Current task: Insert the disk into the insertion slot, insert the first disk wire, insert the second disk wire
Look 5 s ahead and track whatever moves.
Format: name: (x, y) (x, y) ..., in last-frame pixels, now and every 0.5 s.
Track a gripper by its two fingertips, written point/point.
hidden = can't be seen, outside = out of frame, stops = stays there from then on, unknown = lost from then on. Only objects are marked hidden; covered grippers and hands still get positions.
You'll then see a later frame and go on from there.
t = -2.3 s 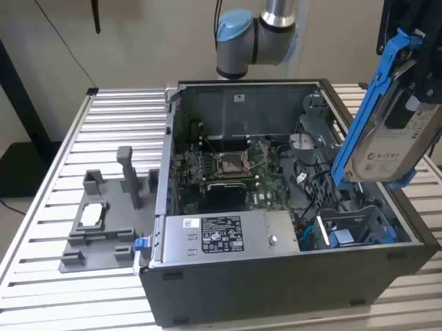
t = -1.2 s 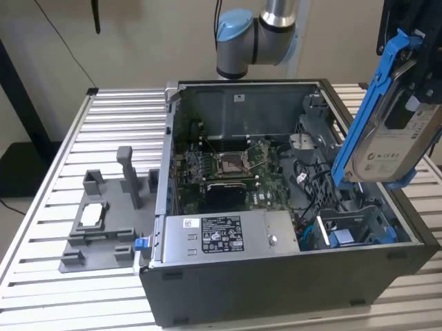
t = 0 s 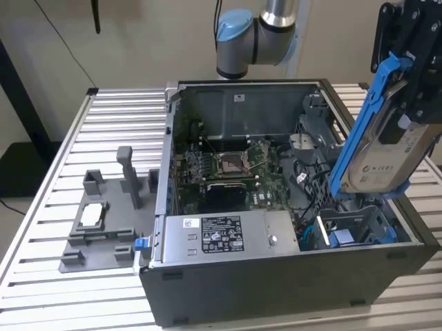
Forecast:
hard disk in blue caddy: (389, 133) (387, 139) (385, 146) (383, 153) (382, 157) (379, 162) (377, 168) (374, 173) (371, 177) (369, 179) (368, 181)
gripper: (375, 117)/(384, 131) (374, 123)/(383, 137) (374, 129)/(383, 143) (374, 134)/(382, 148) (371, 140)/(380, 154) (371, 141)/(380, 155) (367, 146)/(375, 160) (365, 149)/(372, 163) (362, 154)/(369, 167) (360, 155)/(368, 169) (360, 157)/(367, 171)

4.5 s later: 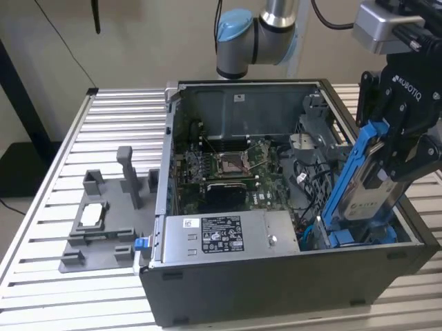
hard disk in blue caddy: (369, 179) (368, 181) (367, 184) (365, 188) (360, 202) (354, 216) (344, 241) stops
gripper: (360, 155)/(368, 169) (360, 157)/(367, 171) (359, 159)/(366, 172) (356, 161)/(363, 175) (353, 165)/(359, 178) (351, 164)/(358, 179) (352, 156)/(362, 178) (351, 151)/(361, 172) (358, 147)/(369, 169) (368, 146)/(379, 167) (372, 143)/(384, 164)

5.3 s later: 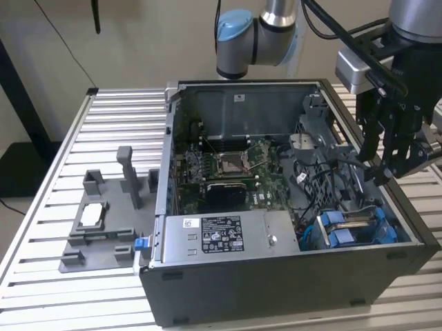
gripper: (371, 145)/(384, 165) (370, 147)/(384, 166) (372, 150)/(382, 164) (380, 158)/(384, 164) (388, 164)/(392, 169) (384, 165)/(388, 170) (377, 165)/(381, 170) stops

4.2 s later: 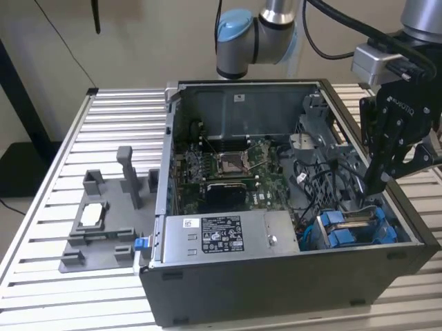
gripper: (376, 166)/(380, 171) (375, 167)/(379, 172) (379, 169)/(383, 173) (378, 170)/(382, 174) (377, 171)/(380, 176) (374, 174)/(378, 179) (374, 177)/(377, 182) (372, 178)/(376, 183) (372, 179)/(375, 184) stops

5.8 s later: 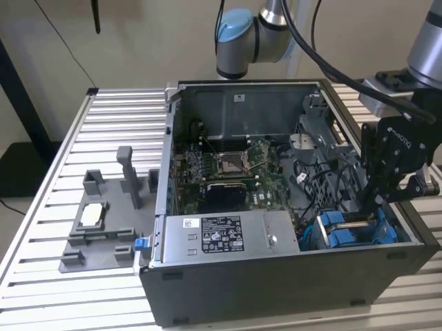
gripper: (371, 183)/(374, 188) (370, 184)/(373, 188) (369, 185)/(372, 189) (368, 186)/(371, 191) (367, 186)/(371, 193) (368, 183)/(373, 192) (371, 180)/(376, 188) (374, 175)/(379, 184) (378, 170)/(383, 179) (382, 164)/(388, 173) (386, 159)/(392, 168)

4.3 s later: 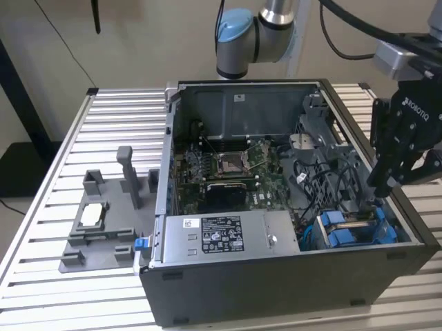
gripper: (380, 167)/(386, 176) (385, 160)/(391, 169) (386, 159)/(392, 168) (385, 159)/(391, 168) (379, 159)/(385, 168) (372, 159)/(378, 168) (370, 157)/(376, 166) (369, 151)/(374, 160) (354, 150)/(359, 160) (344, 150)/(349, 159) (341, 150)/(346, 159)

